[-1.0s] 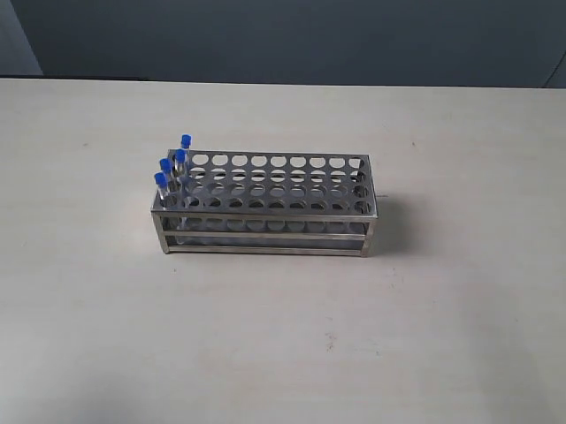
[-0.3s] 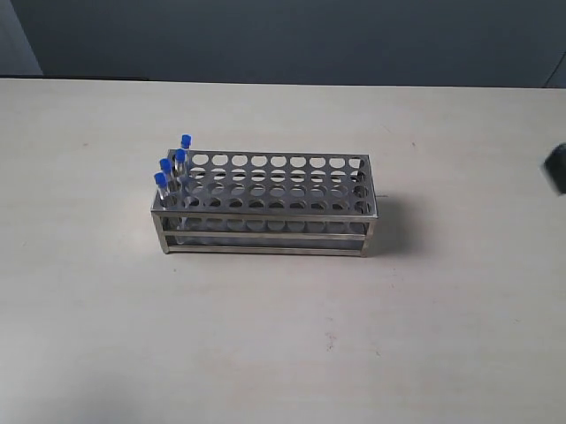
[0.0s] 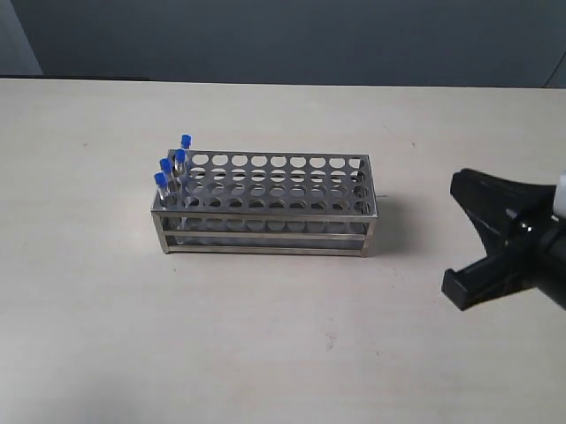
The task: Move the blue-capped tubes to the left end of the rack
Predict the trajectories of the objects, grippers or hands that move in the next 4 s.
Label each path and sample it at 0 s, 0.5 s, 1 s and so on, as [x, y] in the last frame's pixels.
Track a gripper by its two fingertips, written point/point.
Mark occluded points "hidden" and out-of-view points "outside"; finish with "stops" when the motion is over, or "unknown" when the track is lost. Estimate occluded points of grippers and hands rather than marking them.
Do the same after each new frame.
robot's right gripper: [457, 177]/[458, 176] [521, 208]/[522, 208] outside outside outside outside stops

